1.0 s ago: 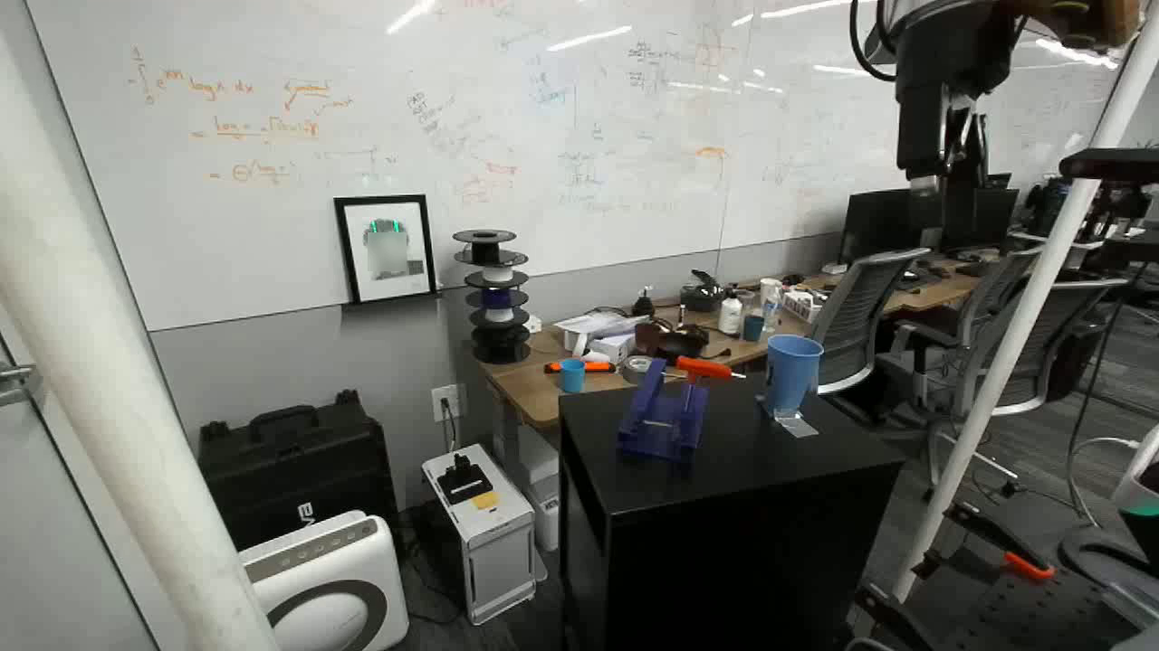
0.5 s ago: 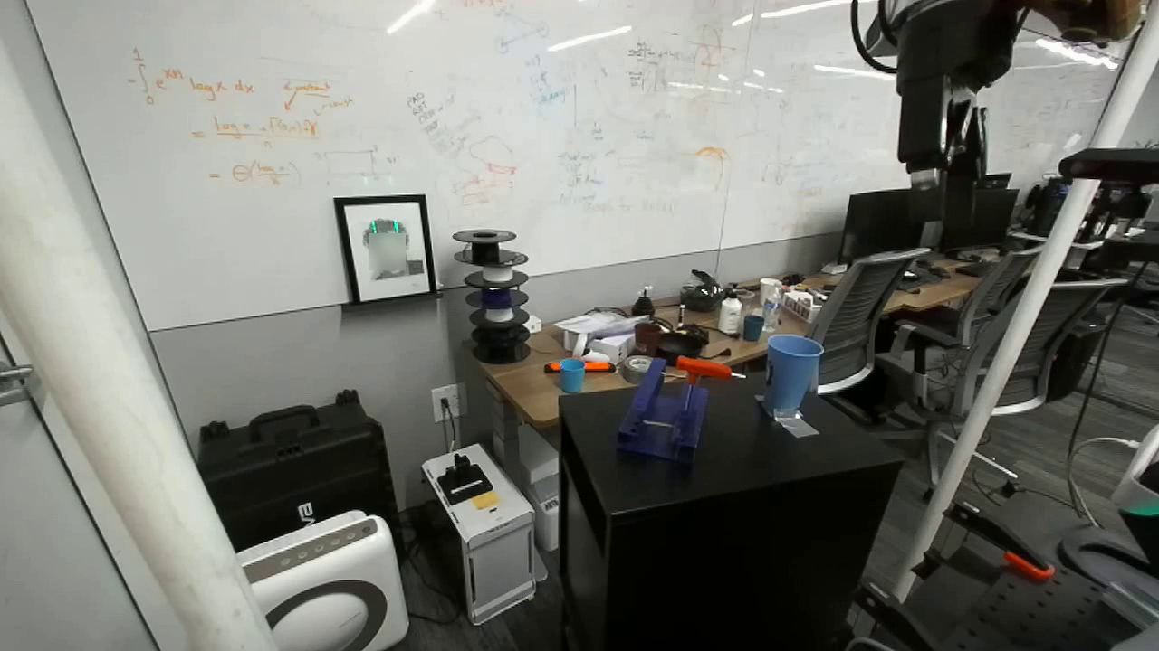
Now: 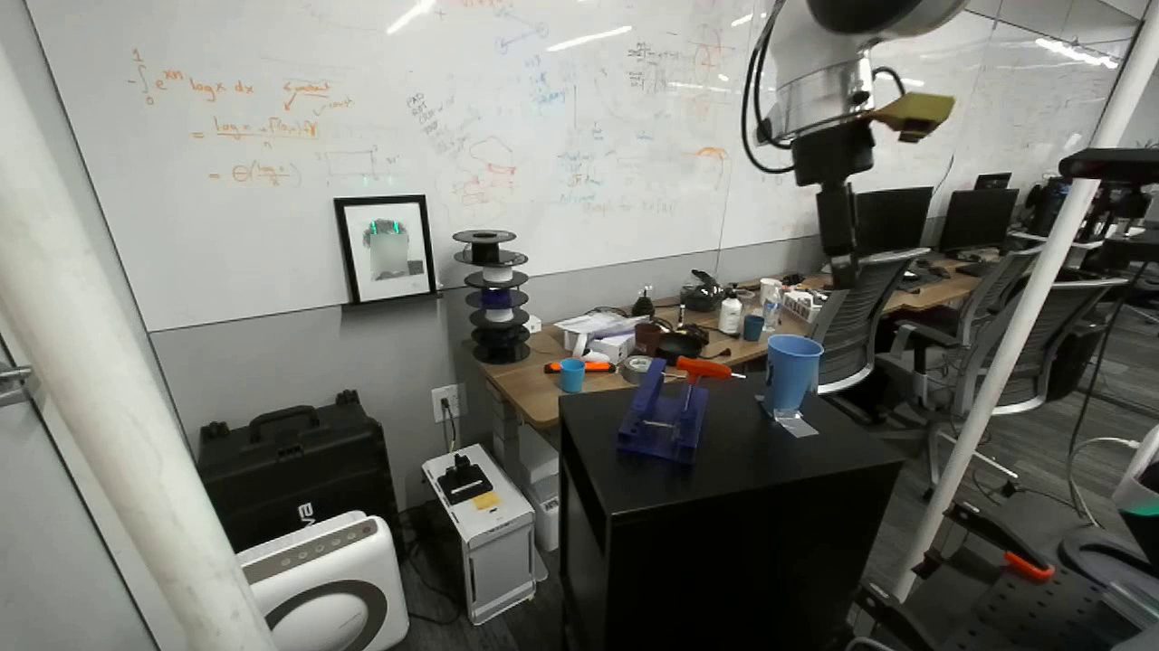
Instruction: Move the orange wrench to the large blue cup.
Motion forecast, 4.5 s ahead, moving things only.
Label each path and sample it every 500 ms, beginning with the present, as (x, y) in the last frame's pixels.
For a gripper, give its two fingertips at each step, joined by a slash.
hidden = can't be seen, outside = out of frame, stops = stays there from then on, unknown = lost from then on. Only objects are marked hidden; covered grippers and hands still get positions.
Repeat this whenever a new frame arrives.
orange T-handle wrench: (699, 378) (699, 378) (699, 378) (699, 376) (692, 373) (697, 325) (773, 248) (831, 265) (808, 302) (804, 351)
gripper: (847, 273)/(844, 289) (754, 313)/(757, 336) (723, 344)/(728, 367) (710, 370)/(712, 381) (699, 370)/(701, 375) (702, 325)/(704, 330) (782, 247)/(781, 251) (847, 260)/(842, 264) (822, 299)/(816, 303) (826, 317)/(816, 323)

